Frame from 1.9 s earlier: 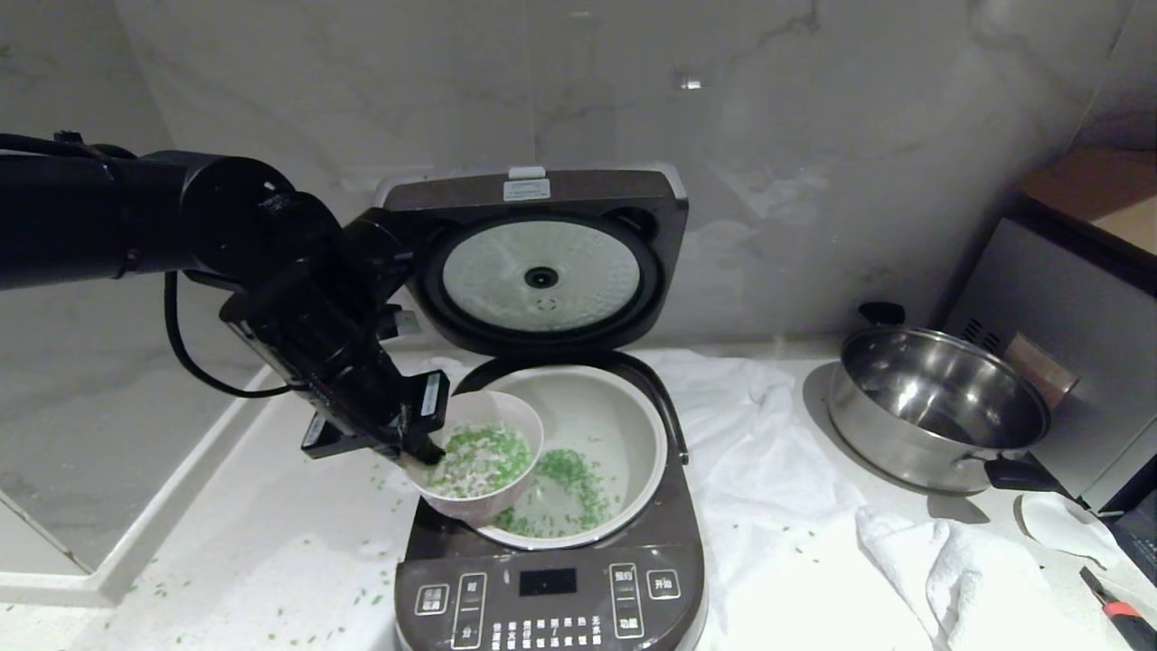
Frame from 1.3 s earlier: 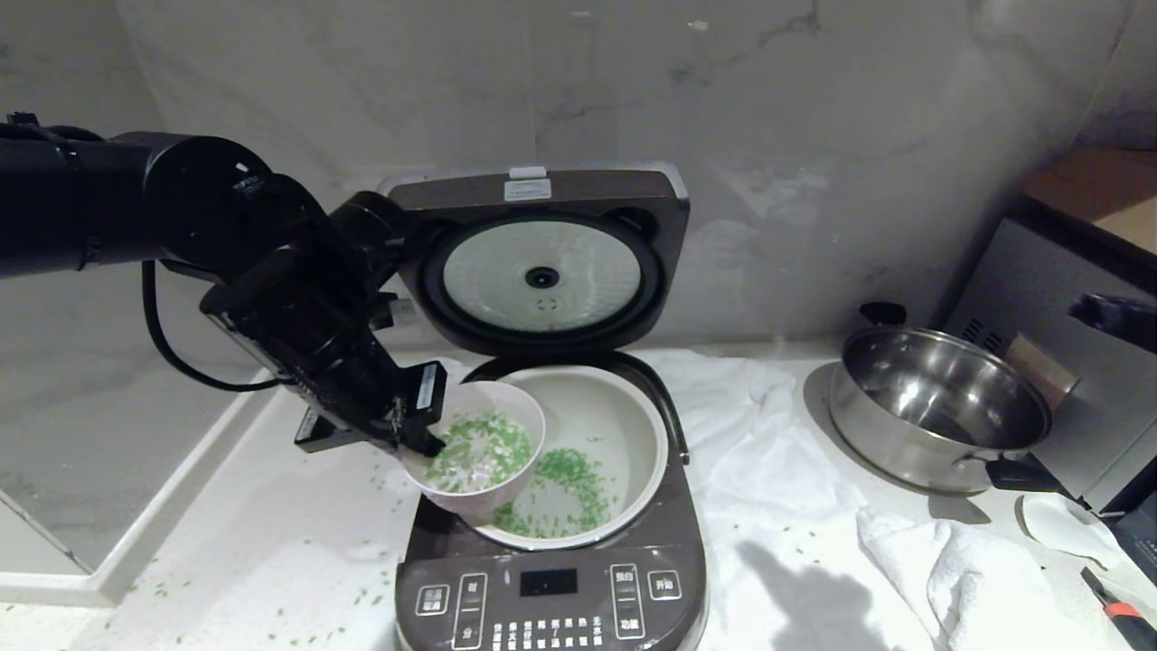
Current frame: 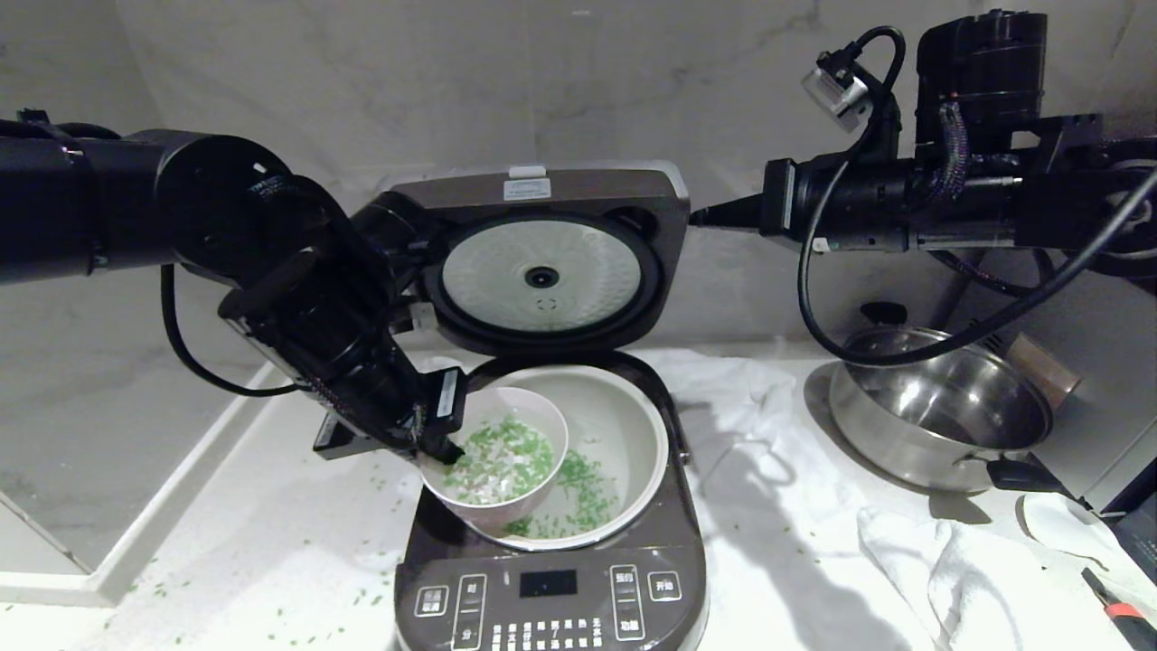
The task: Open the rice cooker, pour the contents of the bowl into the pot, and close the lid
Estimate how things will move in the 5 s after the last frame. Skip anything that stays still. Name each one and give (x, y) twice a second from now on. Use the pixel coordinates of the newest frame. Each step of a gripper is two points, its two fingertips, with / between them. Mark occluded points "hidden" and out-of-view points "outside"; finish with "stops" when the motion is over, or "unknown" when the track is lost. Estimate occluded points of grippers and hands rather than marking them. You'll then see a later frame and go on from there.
pink bowl: (494, 456) (495, 460) (495, 463) (495, 465) (495, 465) (494, 466) (496, 464) (515, 449) (538, 434) (548, 428) (559, 422)
robot's left gripper: (446, 462)/(453, 461) (447, 467)/(454, 465) (447, 470)/(454, 468) (447, 470)/(454, 469) (445, 471)/(453, 469) (446, 470)/(453, 469) (446, 472)/(453, 471) (468, 452)/(475, 451) (496, 442)/(503, 440) (517, 440)/(523, 438) (526, 438)/(532, 436)
robot's right gripper: (697, 218)/(698, 219) (712, 232)/(713, 232) (728, 278)/(728, 279) (703, 208)/(704, 209) (682, 243)/(682, 244) (669, 221)/(670, 222) (675, 192)/(675, 193) stops

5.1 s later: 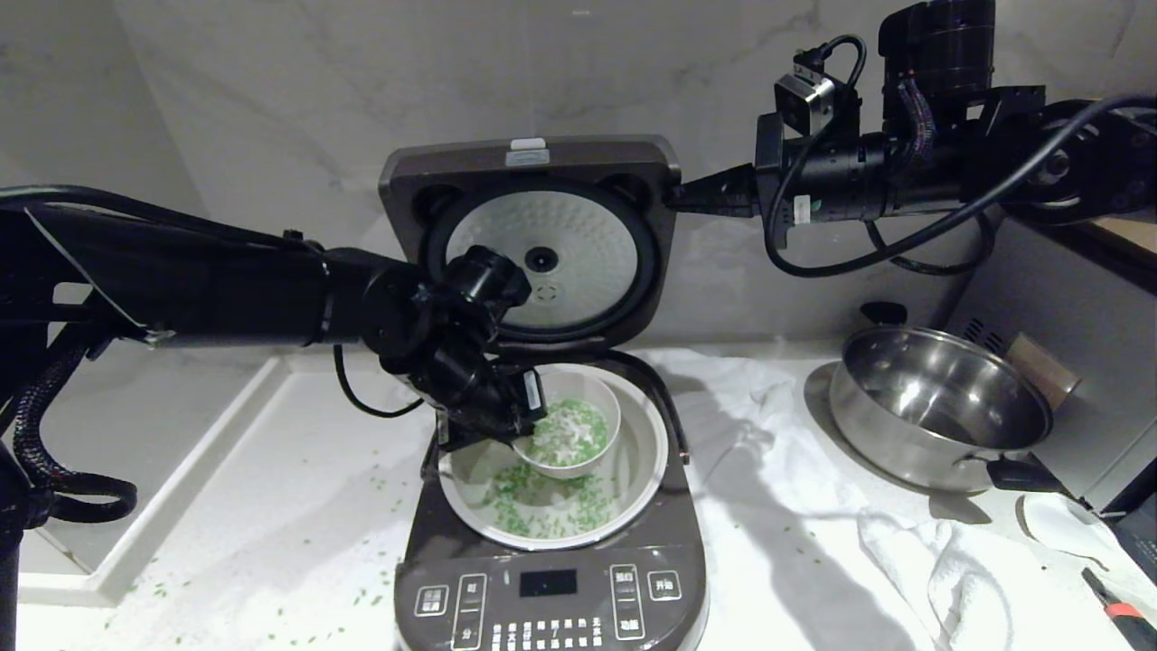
pink bowl: (560, 421) (562, 414) (566, 386) (564, 362) (554, 347) (545, 333) (538, 321) (543, 326) (540, 328) (539, 318) (538, 309)
robot's left gripper: (525, 436)/(530, 434) (527, 424)/(532, 422) (537, 390)/(541, 388) (534, 360)/(538, 358) (531, 361)/(535, 360) (521, 337)/(525, 336) (505, 308)/(510, 308) (504, 304)/(509, 304) (498, 304)/(504, 305) (491, 285)/(497, 286) (492, 276)/(499, 277)

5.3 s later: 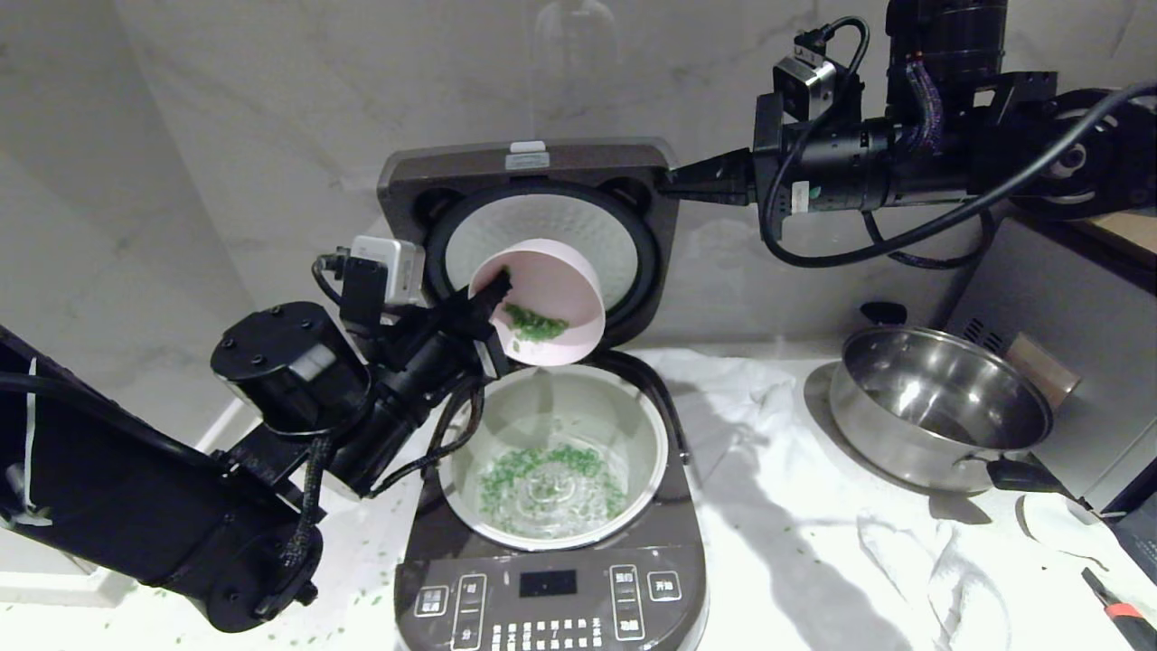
pink bowl: (537, 302) (503, 323) (470, 343) (428, 371) (356, 429) (284, 486) (239, 511) (208, 547) (180, 590) (162, 614) (158, 623)
robot's left gripper: (492, 276)/(498, 277) (471, 299)/(477, 299) (433, 316)/(439, 315) (396, 368)/(402, 367) (328, 416)/(335, 414) (247, 483)/(254, 482) (200, 520)/(207, 518) (183, 552)/(189, 550) (135, 614)/(142, 611) (130, 630)/(137, 627) (127, 637)/(133, 635)
robot's right gripper: (662, 182)/(662, 183) (664, 197)/(664, 198) (668, 205)/(668, 207) (717, 228)/(718, 229) (850, 259)/(849, 261) (1064, 439)/(1061, 439) outside outside outside outside outside

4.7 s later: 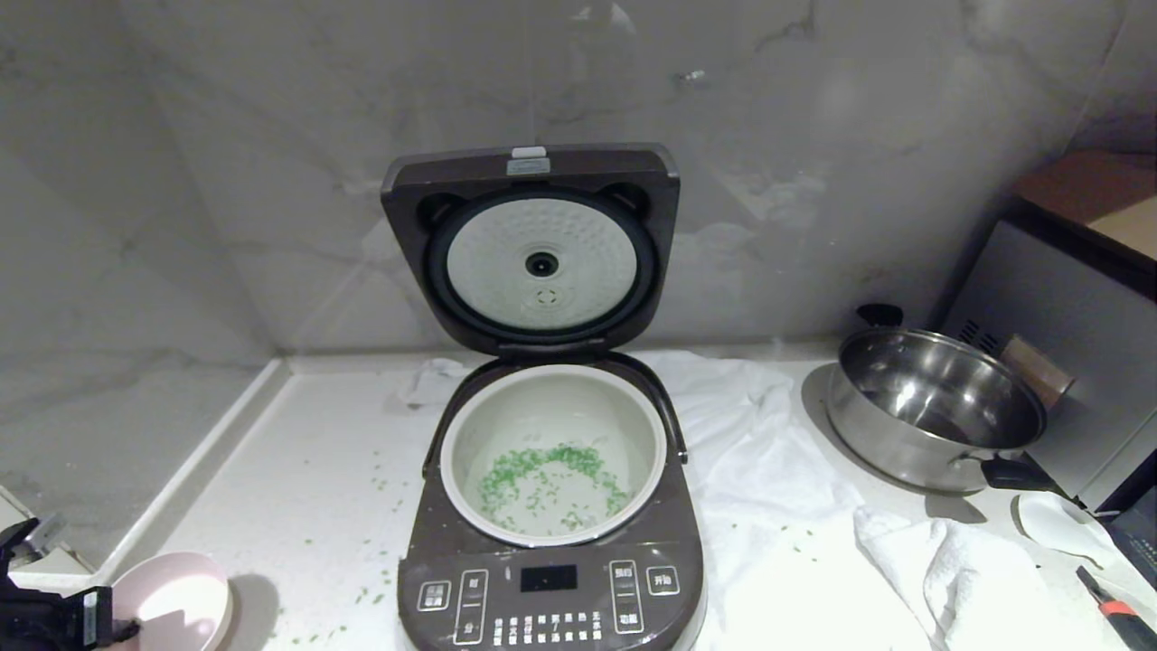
pink bowl: (159, 615) (157, 630) (142, 648) (91, 641) (57, 639) stops
robot's left gripper: (126, 631)/(132, 629) (122, 649)/(129, 647) outside outside outside outside outside/(45, 571) (45, 557)/(120, 527) (164, 541)/(227, 543) (171, 417)/(191, 418) (117, 361)/(122, 361)

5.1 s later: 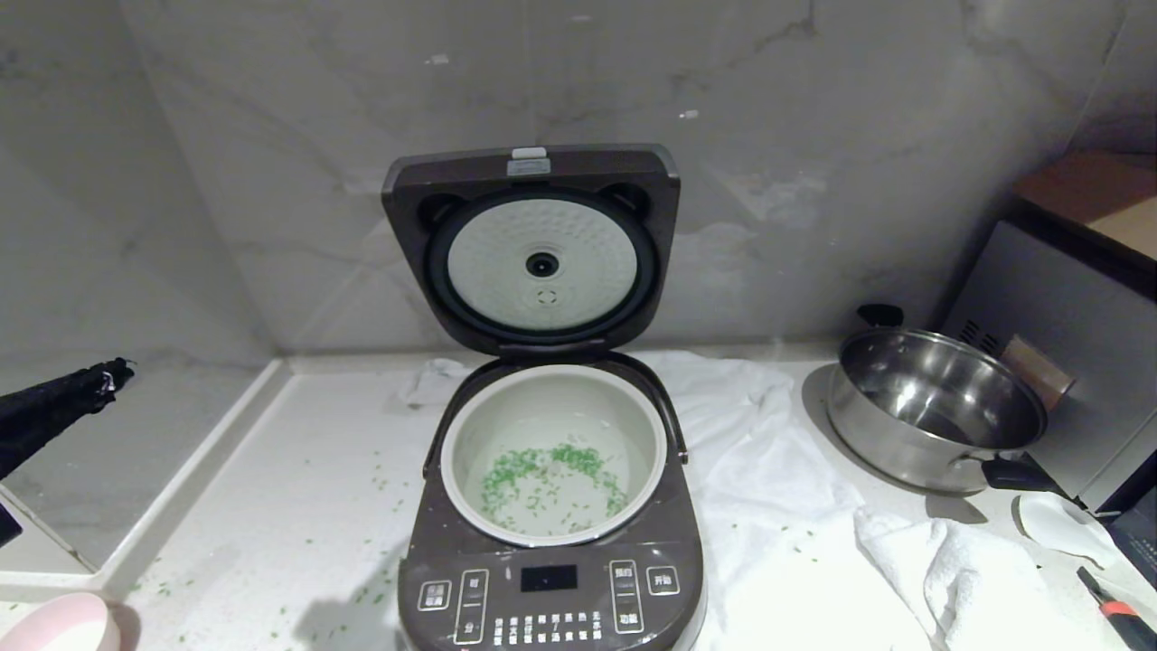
pink bowl: (54, 640) (54, 640) (54, 640) (61, 632) (69, 622) (78, 613) (87, 602) (236, 531) (426, 472) (580, 443) (606, 441)
rice cooker lid: (535, 248) (535, 248) (535, 248) (536, 244) (536, 239) (537, 234) (537, 228) (695, 226) (936, 260) (1144, 315) (1155, 322)
robot's left gripper: (111, 365)/(115, 366) (73, 415)/(78, 417) (22, 533)/(27, 536) outside outside stops

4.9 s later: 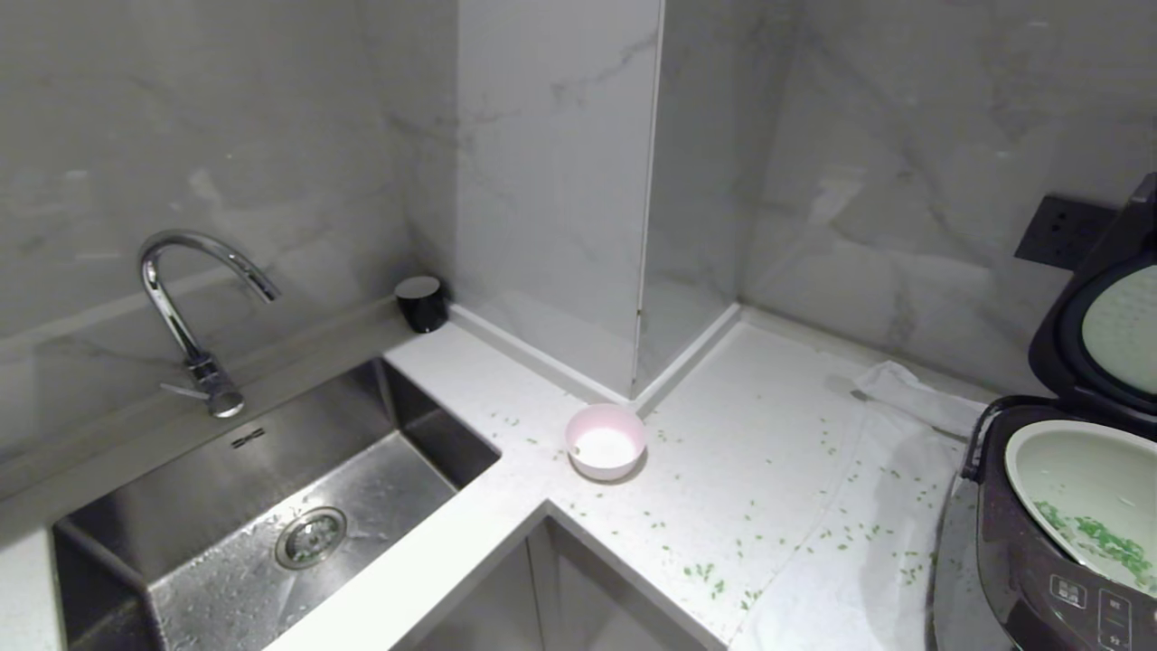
robot's left gripper: outside outside outside outside outside outside (10, 586)/(17, 586) (130, 412)/(136, 410) (178, 399)/(183, 397) (151, 420)/(196, 397) (162, 392)/(224, 358)

